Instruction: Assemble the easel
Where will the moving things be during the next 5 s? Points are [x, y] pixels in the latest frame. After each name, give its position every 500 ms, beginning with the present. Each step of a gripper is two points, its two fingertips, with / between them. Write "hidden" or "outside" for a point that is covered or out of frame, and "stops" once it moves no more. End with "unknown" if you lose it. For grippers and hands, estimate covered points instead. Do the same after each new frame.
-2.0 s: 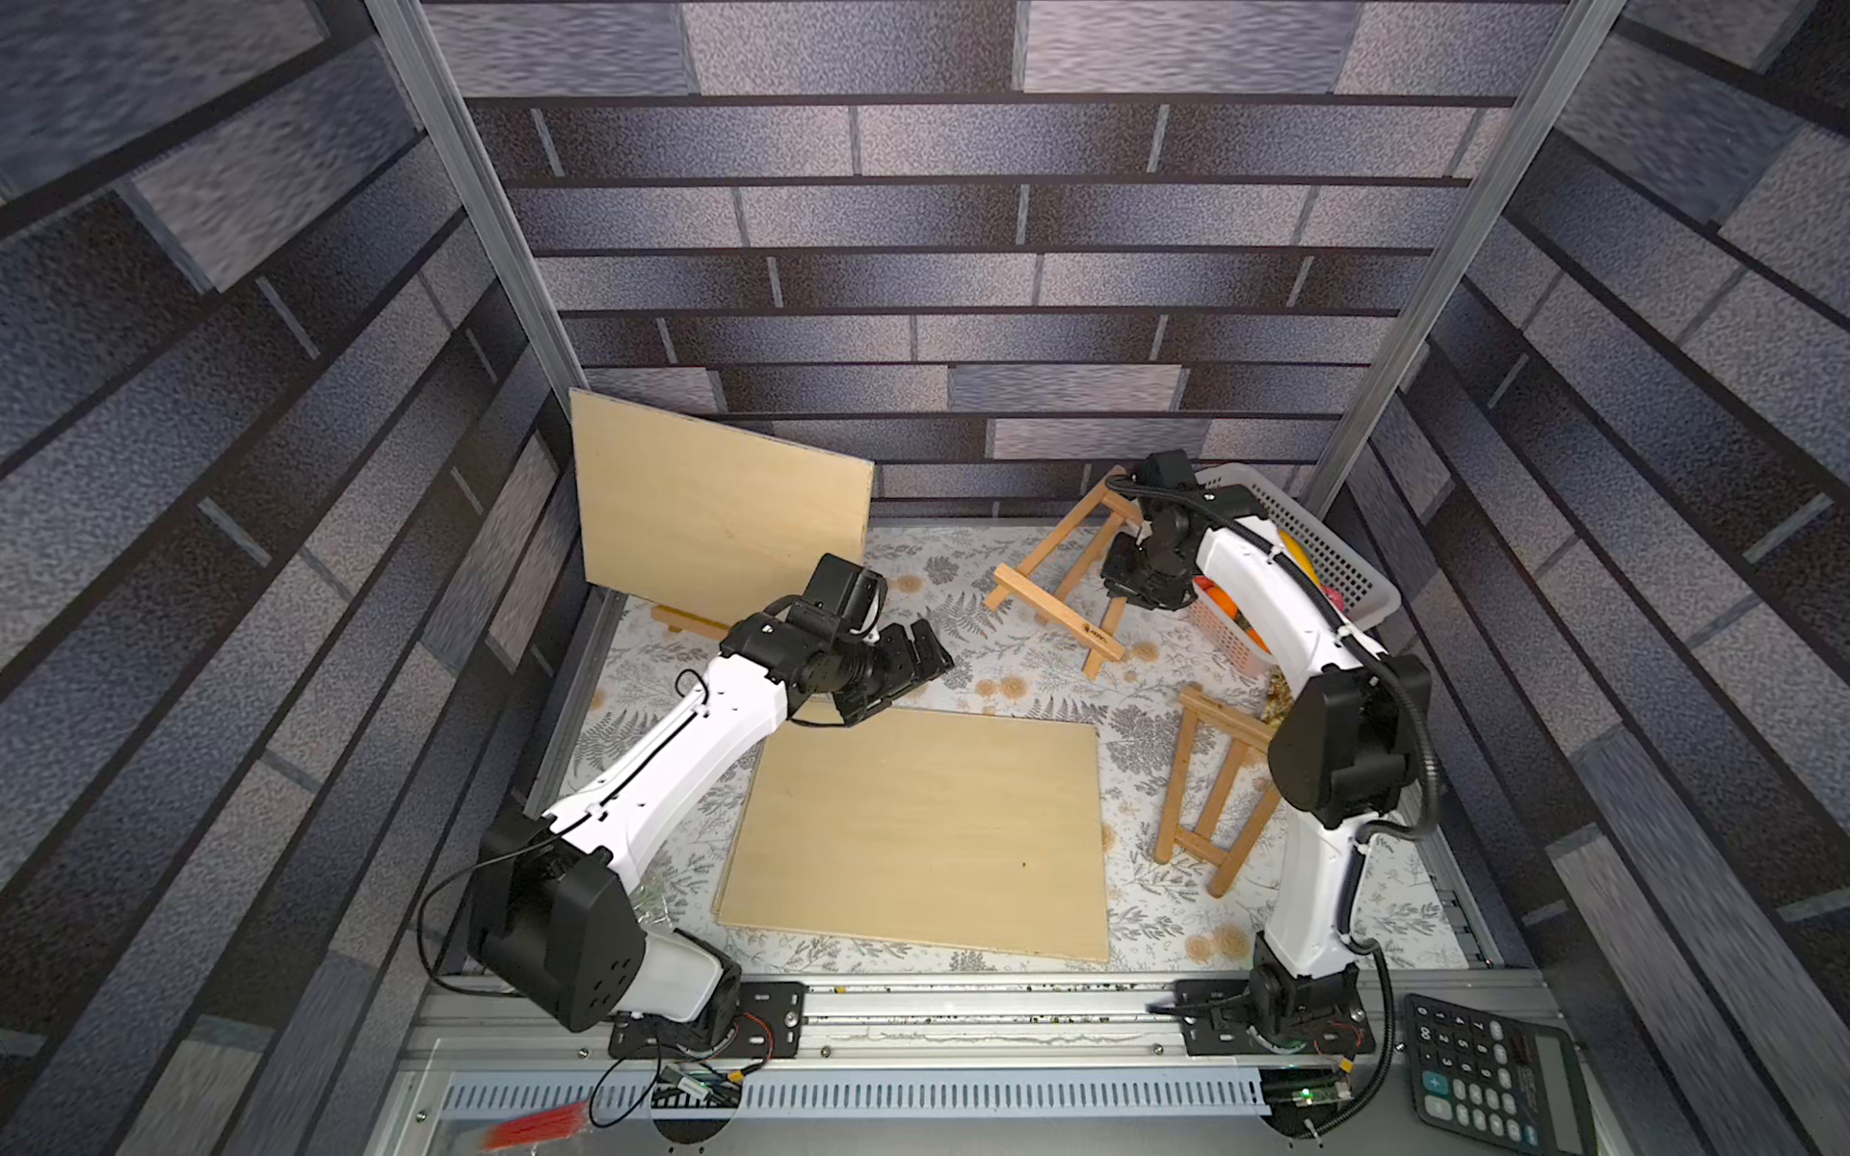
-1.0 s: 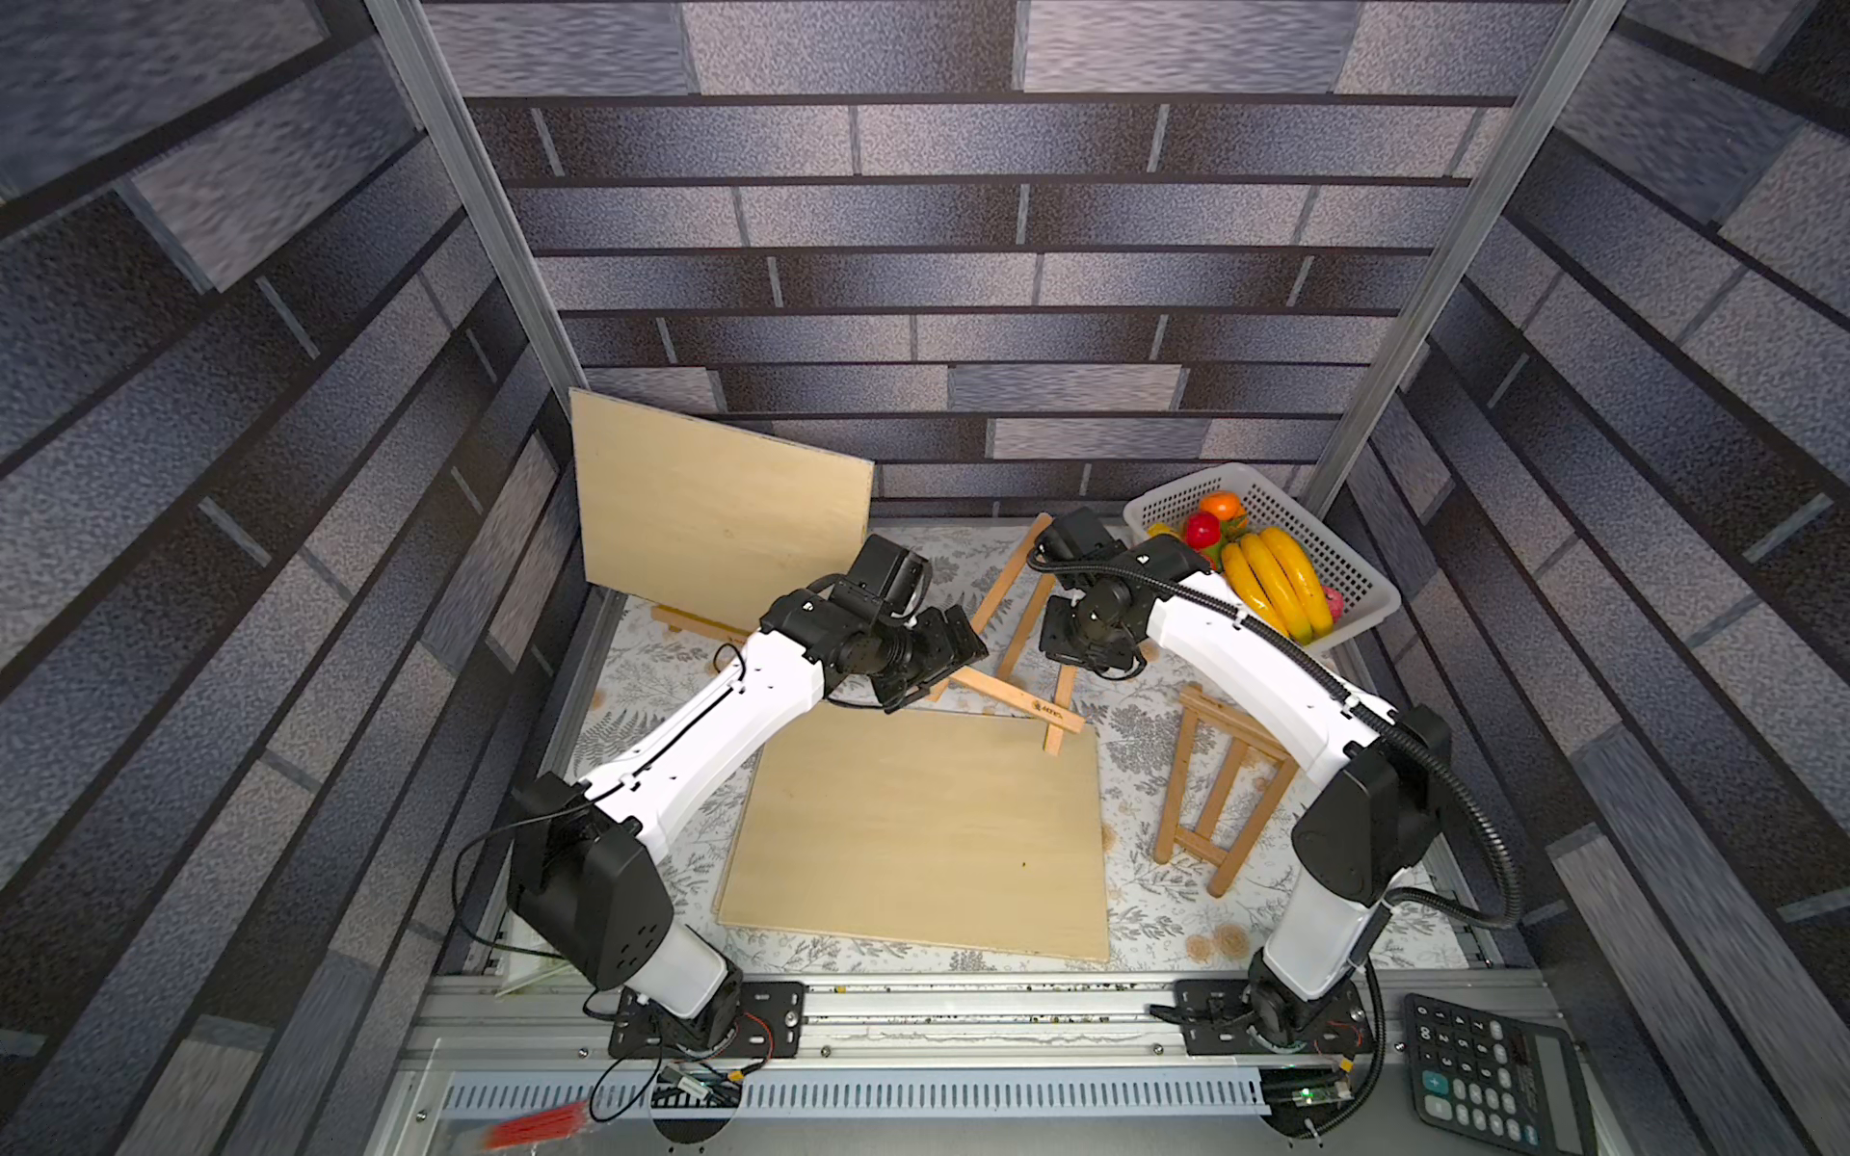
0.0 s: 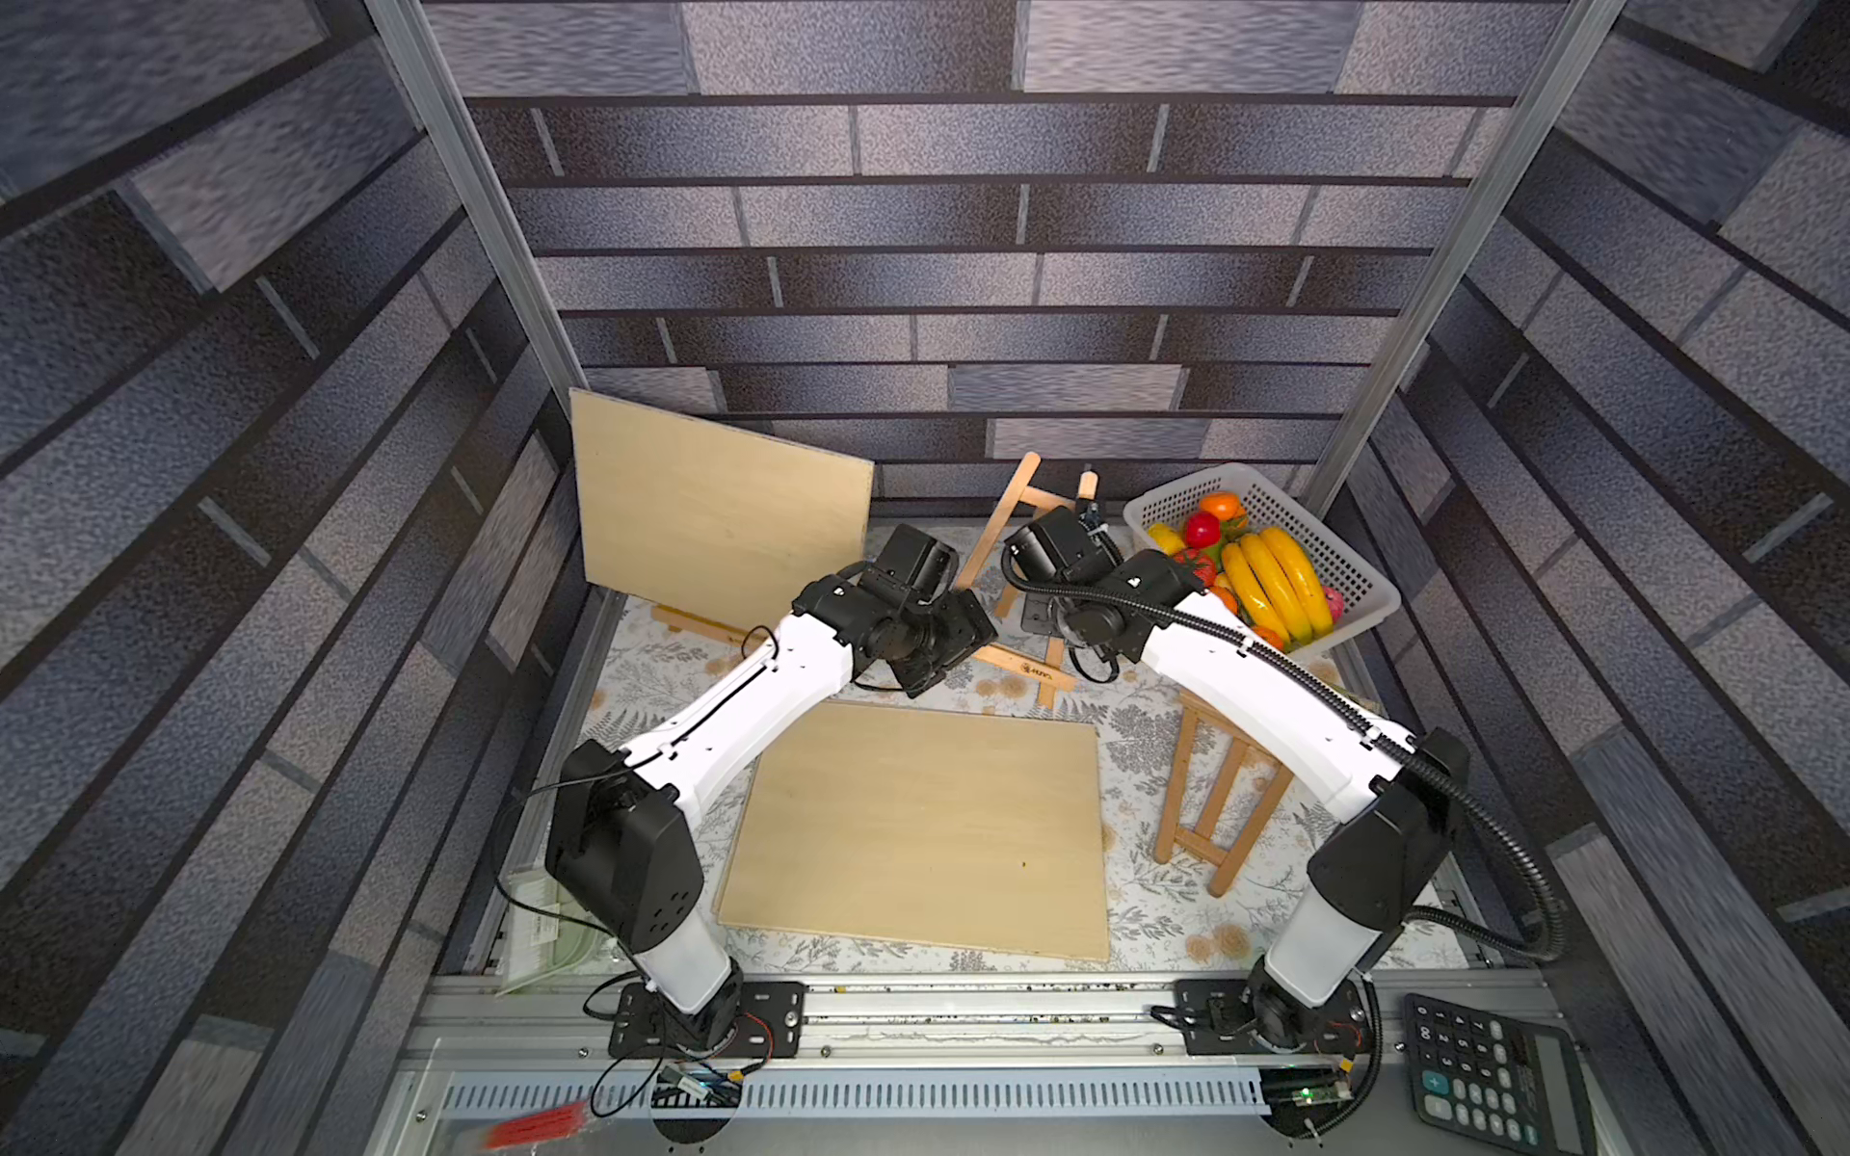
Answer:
robot's left gripper: [943, 670]/[993, 633] [955, 662]/[992, 626] [957, 628]/[962, 619] [958, 648]/[967, 636] [944, 657]/[952, 646] [951, 642]/[959, 630] [965, 633]/[972, 622] [977, 617]/[984, 606] [983, 635]/[989, 625] stops
robot's right gripper: [1056, 600]/[1069, 602] [1037, 584]/[1051, 585] [1024, 583]/[1038, 586] [992, 602]/[1055, 609] [1131, 614]/[1182, 646] [1039, 635]/[1067, 681] [1006, 577]/[1020, 623] [1021, 553]/[1037, 593] [1024, 573]/[1043, 609] [1025, 572]/[1045, 608] [1029, 553]/[1049, 588]

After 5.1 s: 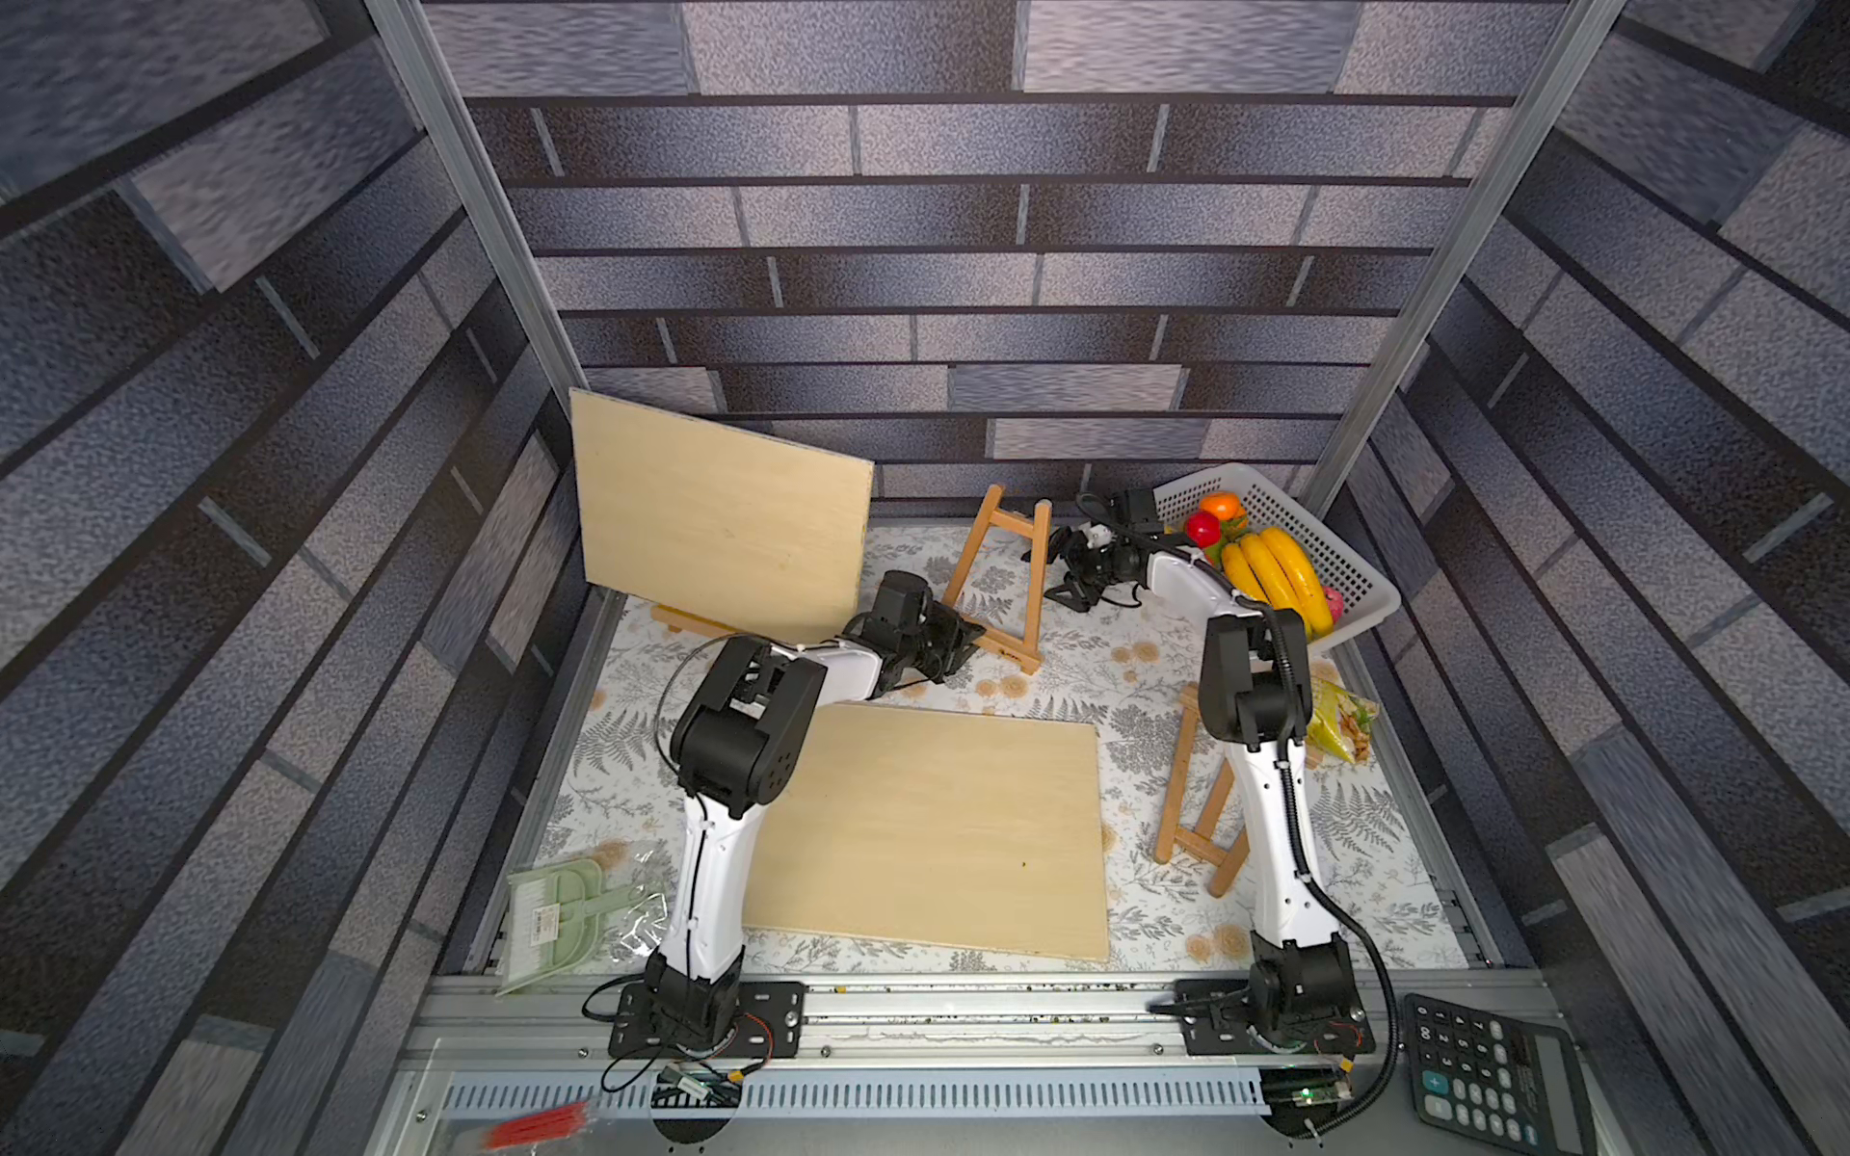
robot's left gripper: [979, 641]/[983, 630] [975, 652]/[986, 624] [972, 663]/[991, 618] [976, 643]/[1002, 599] [952, 641]/[992, 608] [845, 629]/[878, 589] [834, 634]/[867, 594] [826, 646]/[859, 606] [828, 663]/[862, 621] stops
robot's right gripper: [1029, 555]/[1050, 590] [1029, 551]/[1048, 586] [1038, 558]/[1059, 593] [1075, 594]/[1100, 631] [1099, 597]/[1128, 618] [1047, 578]/[1071, 583] [1038, 569]/[1055, 572] [1028, 574]/[1034, 575] [1018, 556]/[1022, 555] [1006, 577]/[1011, 573] [998, 591]/[1008, 584]

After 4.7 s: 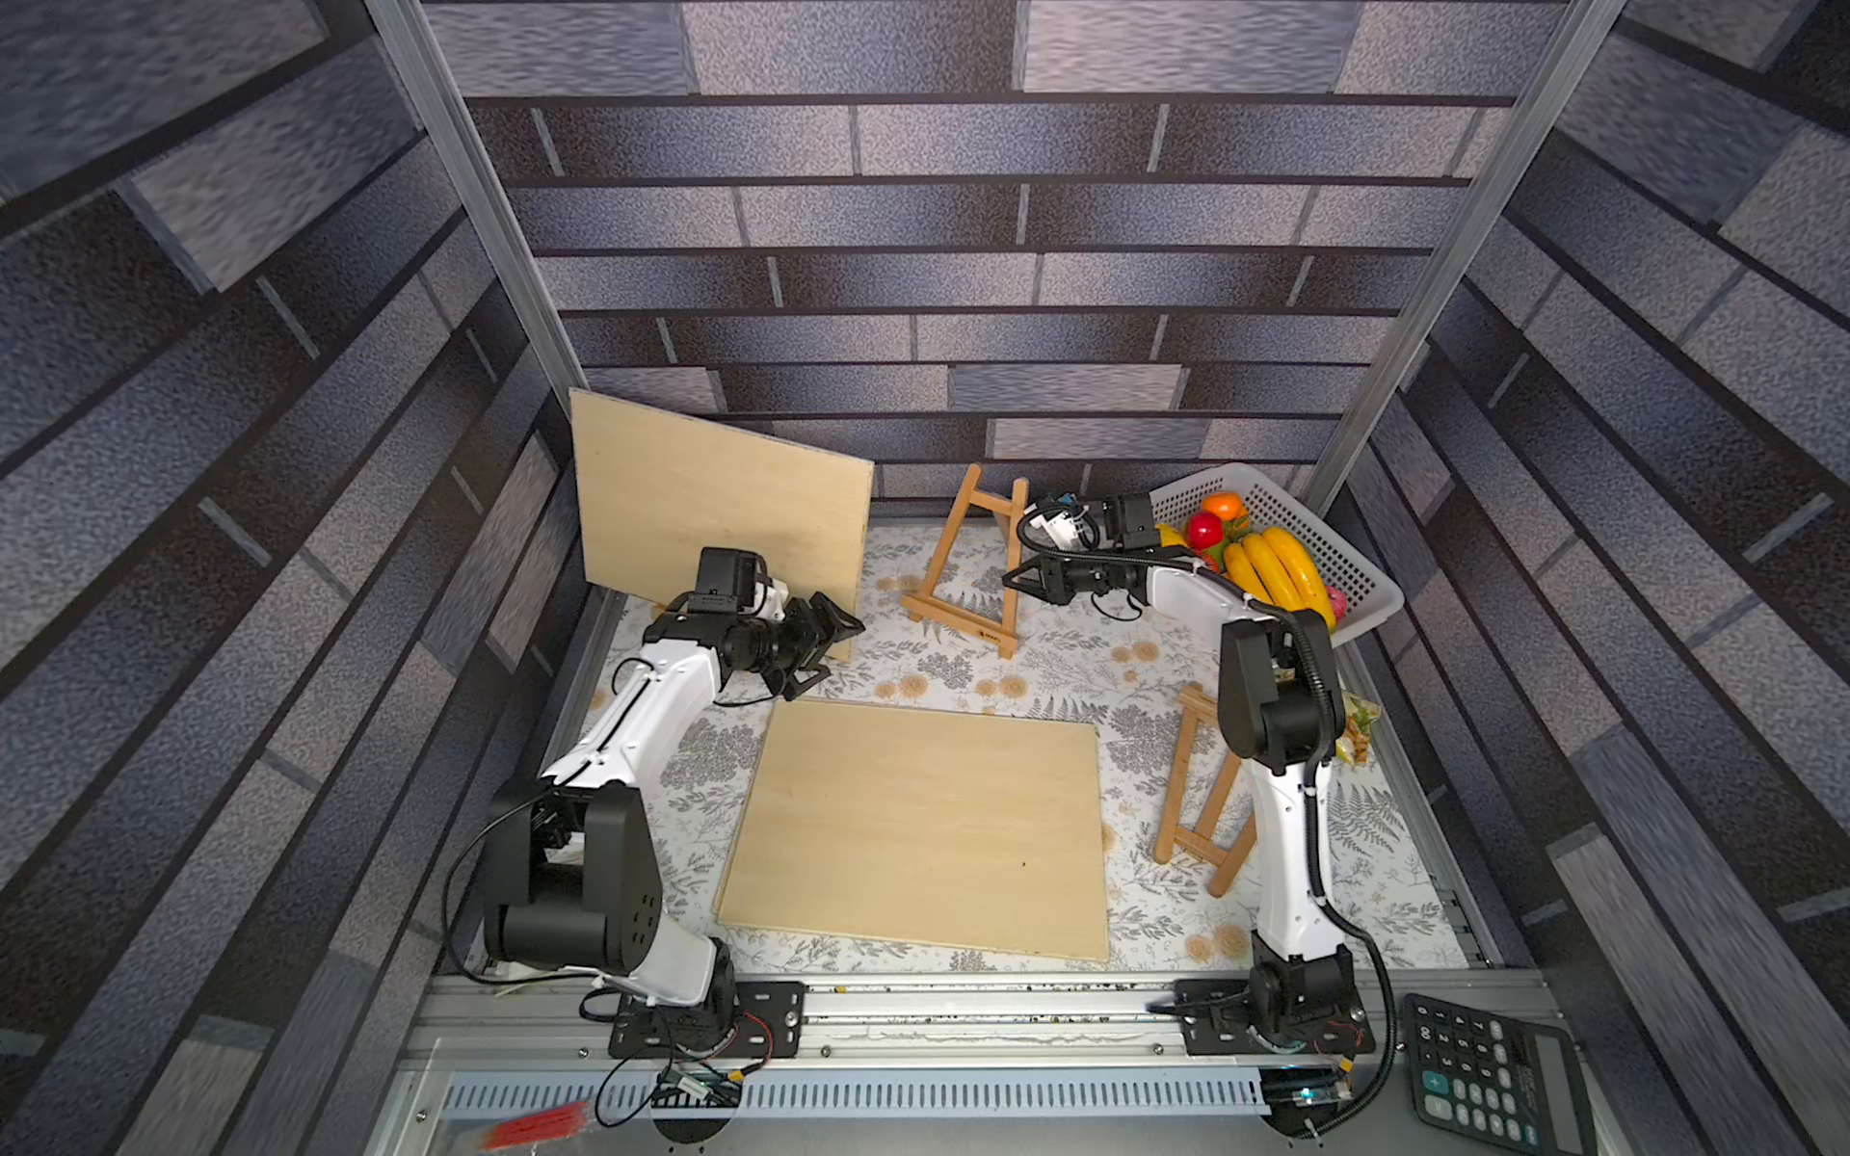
robot's left gripper: [828, 669]/[860, 627] [822, 668]/[855, 626] [814, 671]/[851, 628] [760, 736]/[819, 690] [734, 790]/[802, 753] [725, 799]/[795, 770] [741, 815]/[807, 786] stops
robot's right gripper: [1004, 581]/[1008, 577] [998, 600]/[1014, 588] [1069, 562]/[1106, 565] [1099, 670]/[1147, 701] [1095, 804]/[1162, 836] [1071, 811]/[1139, 839] [1055, 805]/[1117, 834] [1042, 798]/[1099, 829] stops

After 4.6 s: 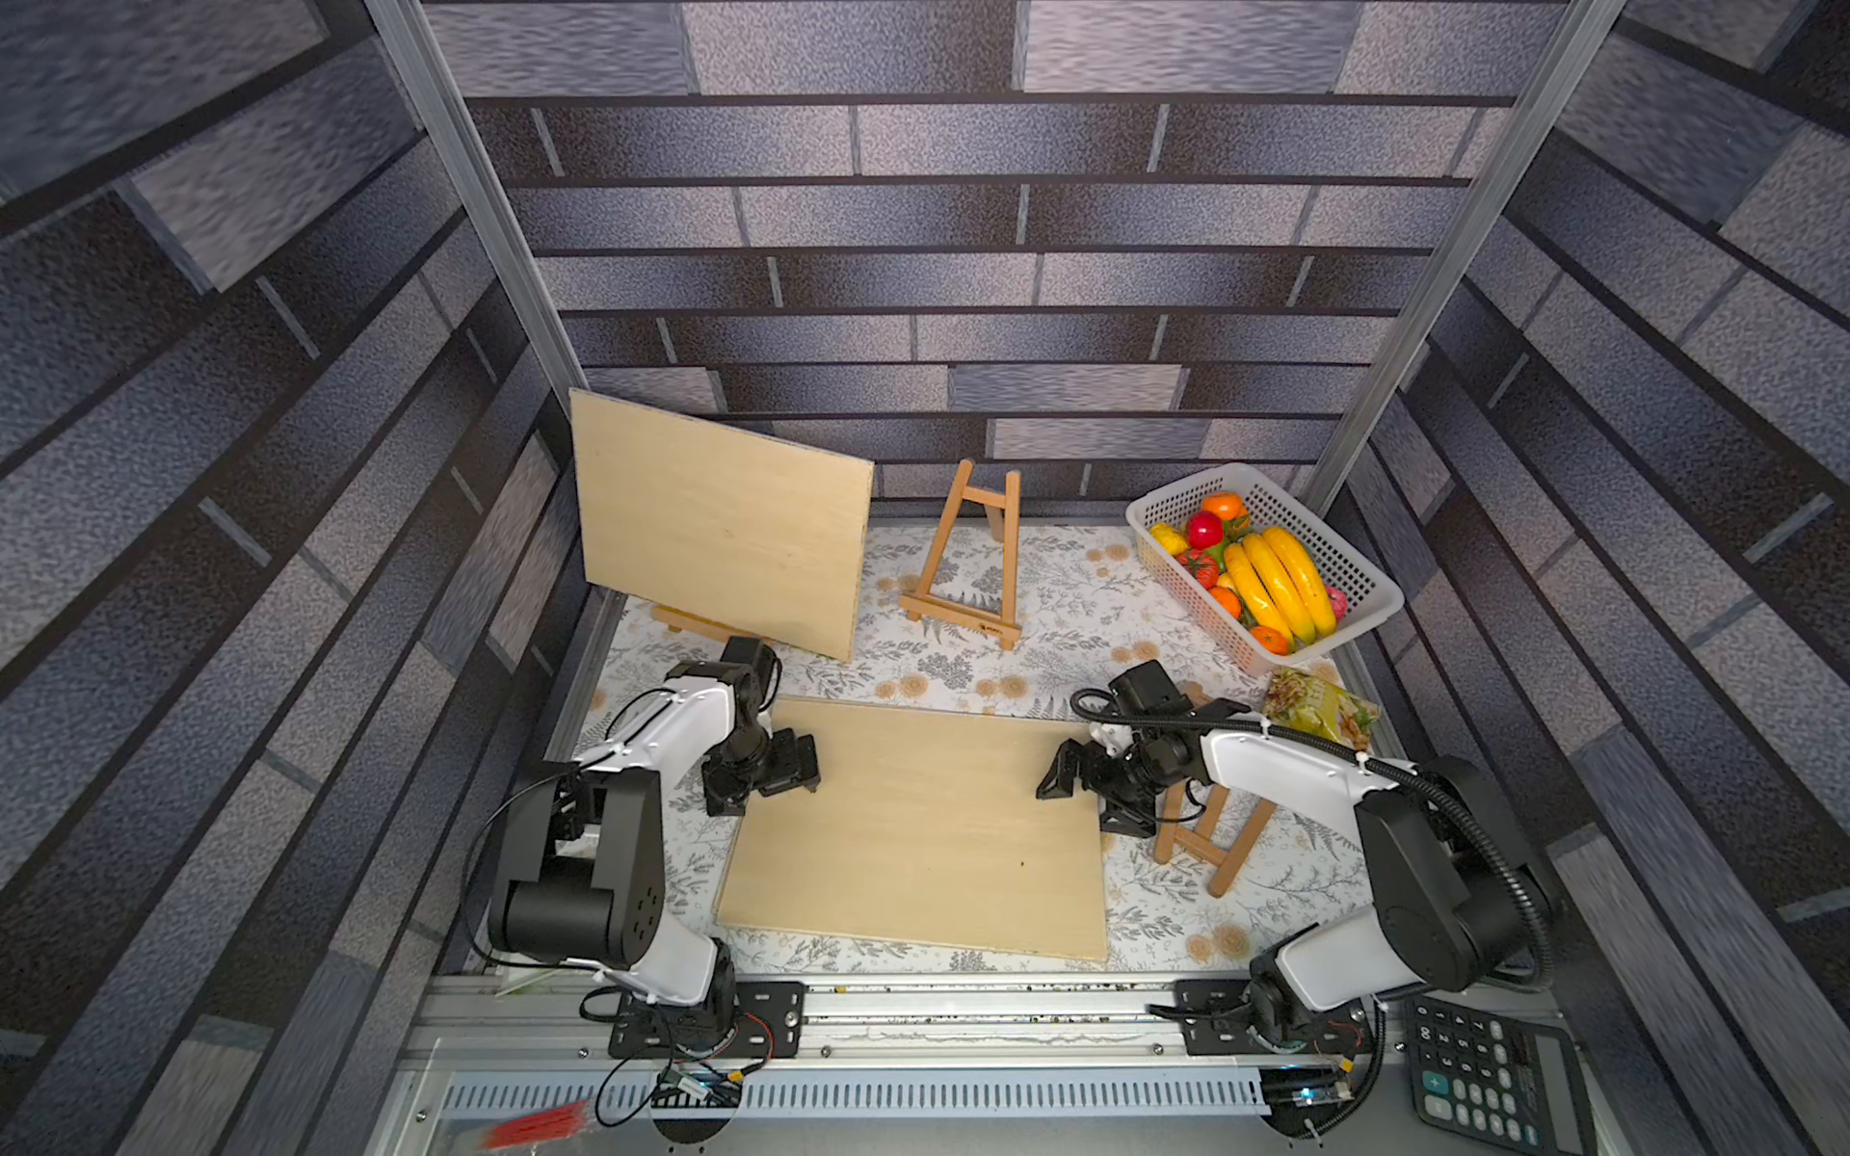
plywood board with a dark speck: [919, 829] [918, 829] [917, 829] [918, 829] [929, 827] [934, 827] [936, 827] [937, 826] [939, 824] [942, 815] [974, 772]
robot's left gripper: [747, 811]/[814, 789] [746, 811]/[814, 790] [744, 808]/[812, 789] [748, 809]/[815, 792] [761, 804]/[827, 787] [764, 803]/[830, 787] [765, 803]/[830, 786] [765, 804]/[830, 786] [770, 805]/[834, 788] [774, 804]/[838, 785] [809, 761]/[865, 740]
robot's right gripper: [1038, 797]/[1094, 828] [1038, 799]/[1093, 829] [1036, 797]/[1091, 829] [1037, 797]/[1091, 827] [1057, 796]/[1099, 822] [1064, 799]/[1105, 826] [1085, 811]/[1144, 835] [1058, 801]/[1107, 827] [1070, 796]/[1108, 821] [1083, 776]/[1110, 804] [1068, 751]/[1079, 775]

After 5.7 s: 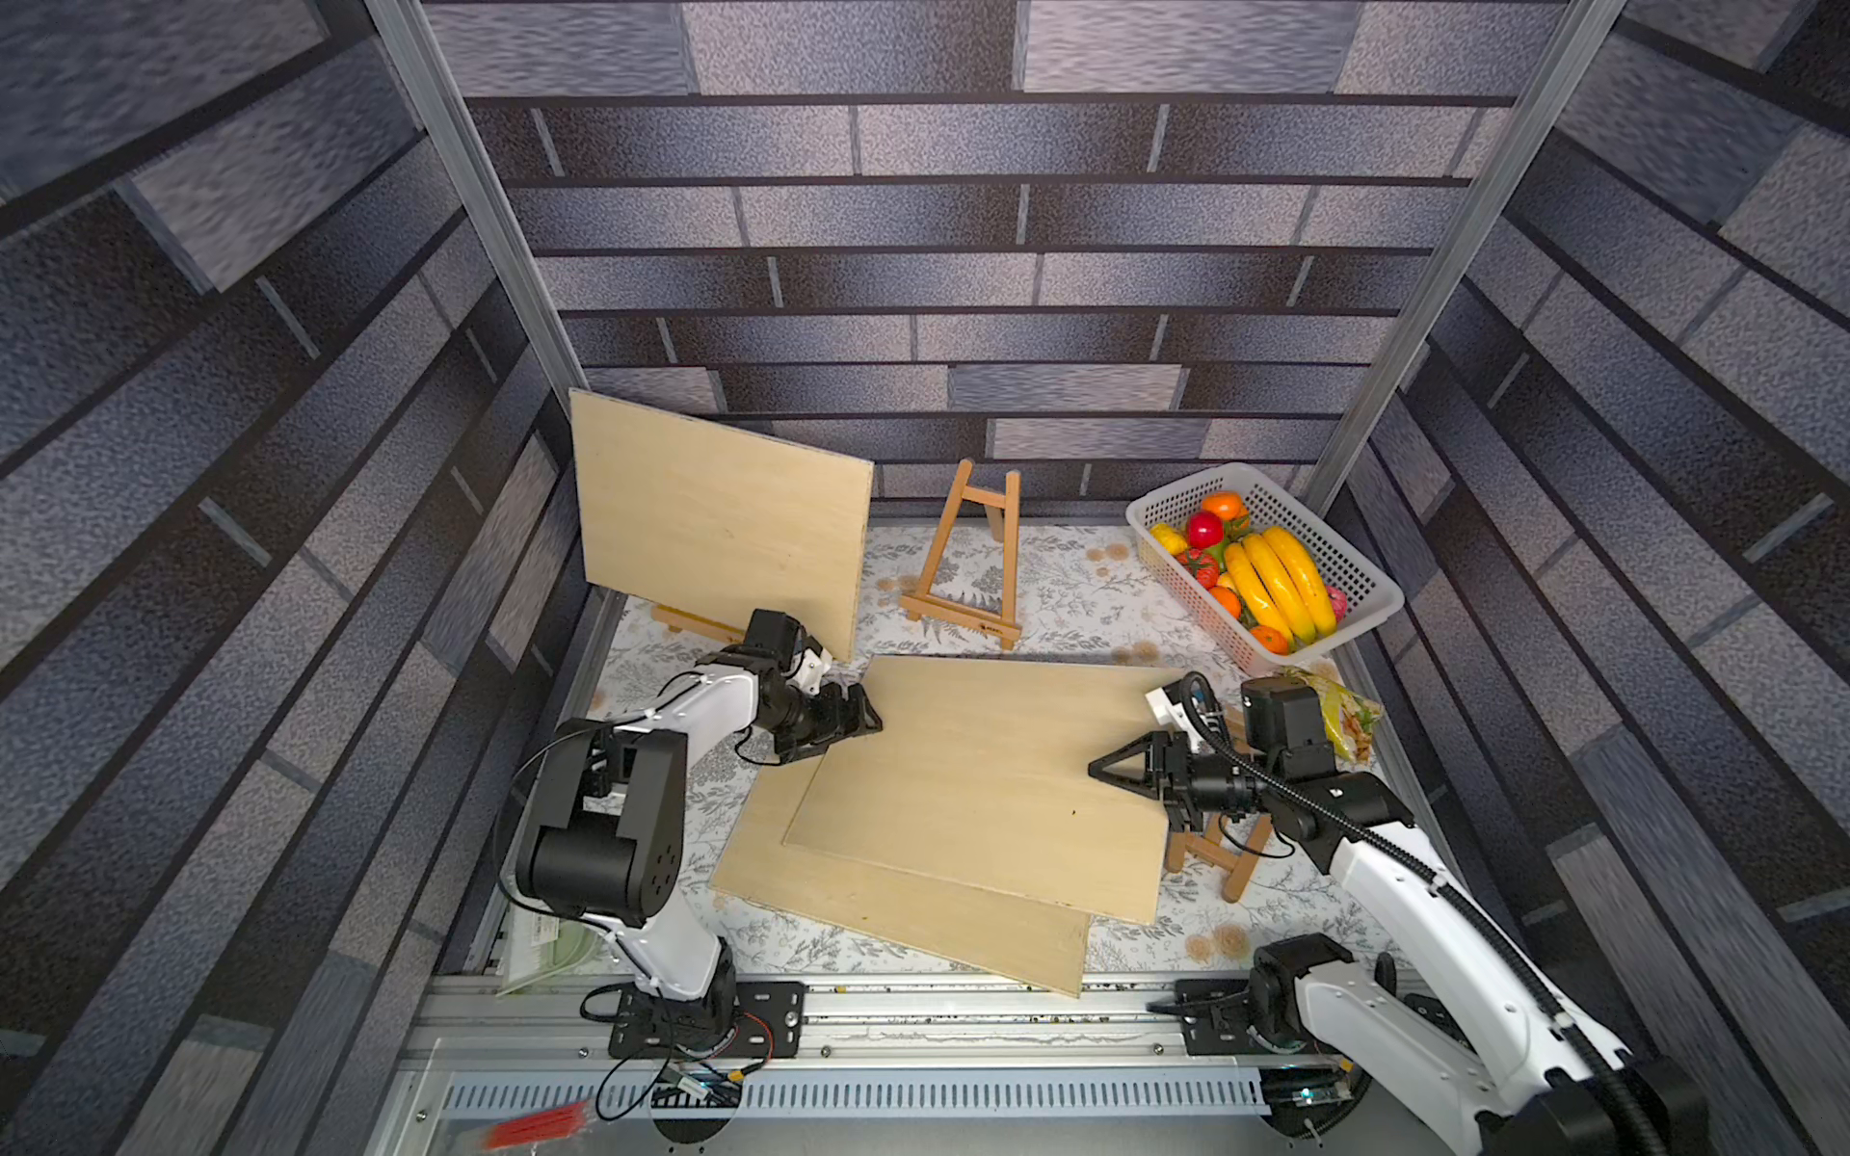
plywood board with a dark speck: [991, 783] [991, 789] [1000, 785] [1008, 778] [1012, 775] [1022, 783] [1040, 781] [1065, 751] [1078, 715] [1074, 704] [1057, 720]
robot's left gripper: [831, 754]/[882, 733] [834, 755]/[885, 734] [842, 756]/[891, 735] [844, 755]/[893, 733] [847, 755]/[896, 733] [842, 757]/[888, 730] [811, 777]/[851, 736] [808, 782]/[848, 739] [810, 786]/[849, 742] [842, 749]/[869, 704] [874, 744]/[896, 700]
robot's right gripper: [1089, 771]/[1101, 794] [1091, 782]/[1104, 806] [1100, 779]/[1123, 802] [1114, 777]/[1125, 788] [1120, 775]/[1127, 780] [1134, 785]/[1142, 788] [1147, 783]/[1155, 785] [1170, 745]/[1178, 747] [1182, 697]/[1186, 697] [1175, 685]/[1178, 686] [1162, 701]/[1166, 703]

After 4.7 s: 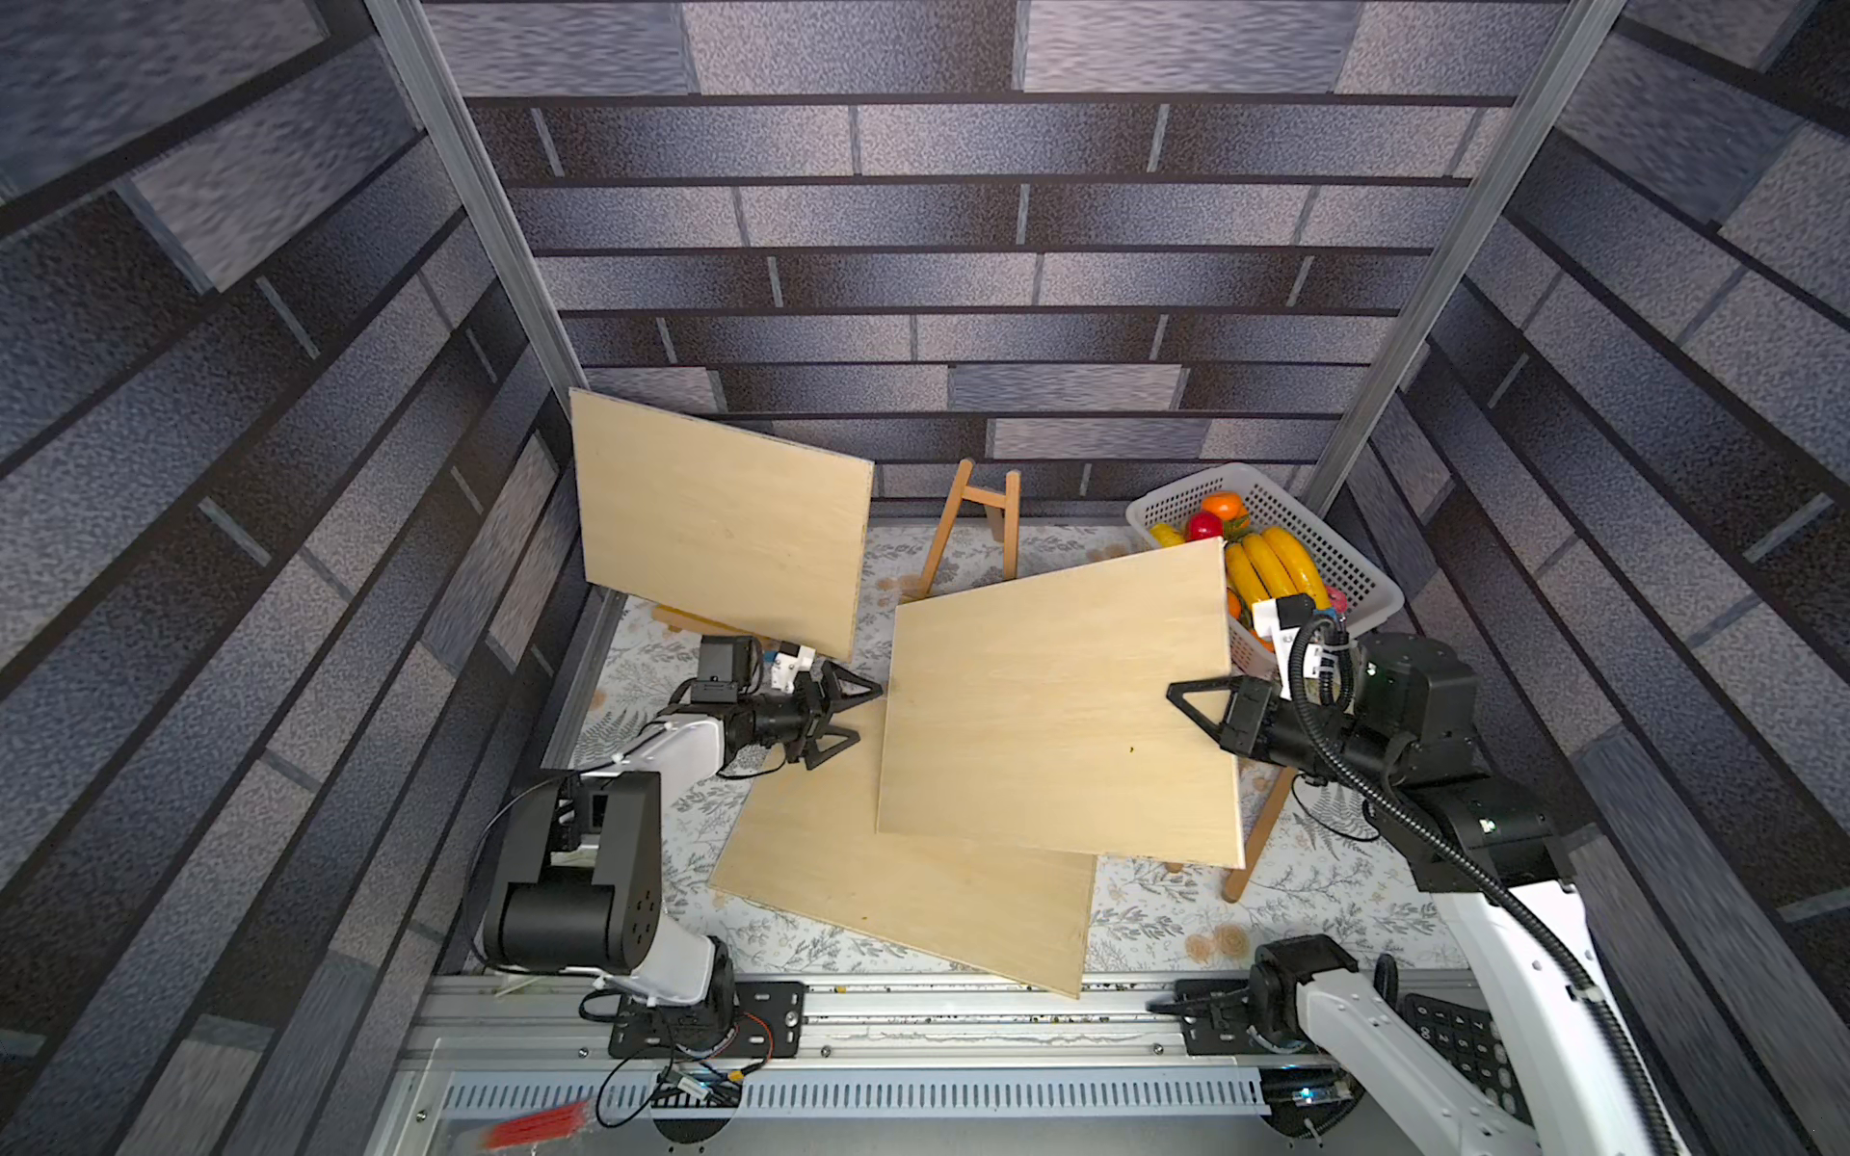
plywood board with a dark speck: [1067, 708] [1049, 731] [1044, 707] [1026, 701] [1016, 695] [1008, 694] [997, 691] [1020, 672] [1052, 618] [1073, 522] [1100, 449]
robot's left gripper: [859, 735]/[881, 691] [881, 743]/[902, 704] [868, 707]/[880, 679] [832, 668]/[836, 650] [822, 641]/[825, 625] [819, 636]/[821, 619] [812, 634]/[814, 608] [806, 633]/[807, 602] [804, 638]/[804, 606] [804, 641]/[805, 609] [812, 675]/[814, 642]
robot's right gripper: [1170, 690]/[1173, 692] [1160, 706]/[1163, 709] [1165, 693]/[1168, 695] [1156, 693]/[1157, 695] [1147, 696]/[1148, 699] [1143, 705]/[1144, 707] [1139, 702]/[1139, 705] [1164, 681]/[1164, 684] [1192, 642]/[1191, 646] [1230, 549]/[1229, 552] [1233, 467]/[1232, 471]

